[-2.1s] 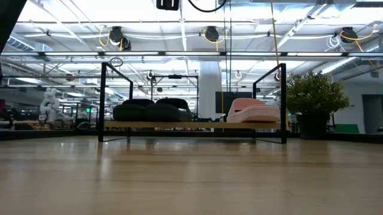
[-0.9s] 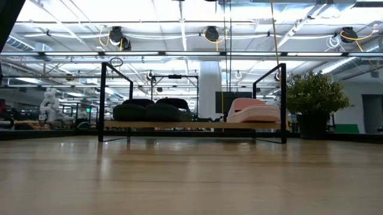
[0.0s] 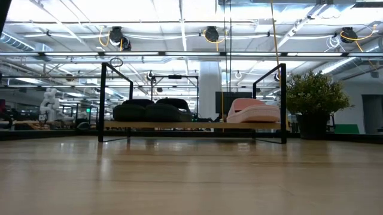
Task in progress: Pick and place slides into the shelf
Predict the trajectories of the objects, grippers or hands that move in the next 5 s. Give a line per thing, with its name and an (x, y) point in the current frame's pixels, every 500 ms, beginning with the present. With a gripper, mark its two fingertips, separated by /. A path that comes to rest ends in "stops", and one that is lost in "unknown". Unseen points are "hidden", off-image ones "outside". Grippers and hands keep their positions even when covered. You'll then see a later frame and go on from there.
pink slide sandal: hidden (209, 1) (208, 43) (210, 65) (212, 87) (214, 104) (216, 106) (217, 108) stops
robot's right gripper: outside outside (214, 35)/(214, 35) (223, 71)/(223, 71) (215, 86)/(215, 86) (215, 92)/(215, 92) (218, 95)/(218, 95) (217, 98)/(217, 98) (218, 99)/(218, 99) (215, 106)/(216, 106) (212, 105)/(213, 100)

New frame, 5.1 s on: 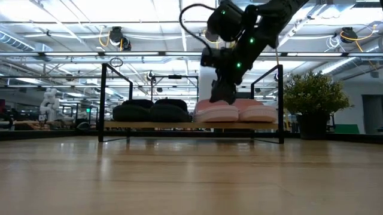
robot's left gripper: outside outside outside outside outside outside outside outside outside outside (40, 10)/(31, 4)
robot's right gripper: (210, 101)/(212, 95) (209, 63)/(213, 57) outside outside outside outside outside outside/(315, 0) (332, 7)/(331, 8) (326, 17)/(325, 18) (322, 19)/(322, 20)

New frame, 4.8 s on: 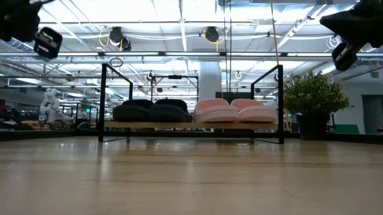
robot's left gripper: outside (56, 23)/(49, 18) (65, 30)/(60, 26) (69, 34)/(63, 29) (70, 37)/(64, 32) (71, 42)/(66, 38) stops
robot's right gripper: (323, 20)/(322, 21) (319, 23)/(319, 24) (307, 44)/(307, 44) (306, 56)/(306, 56) (307, 73)/(306, 74) (302, 53)/(302, 54) (301, 38)/(301, 38) stops

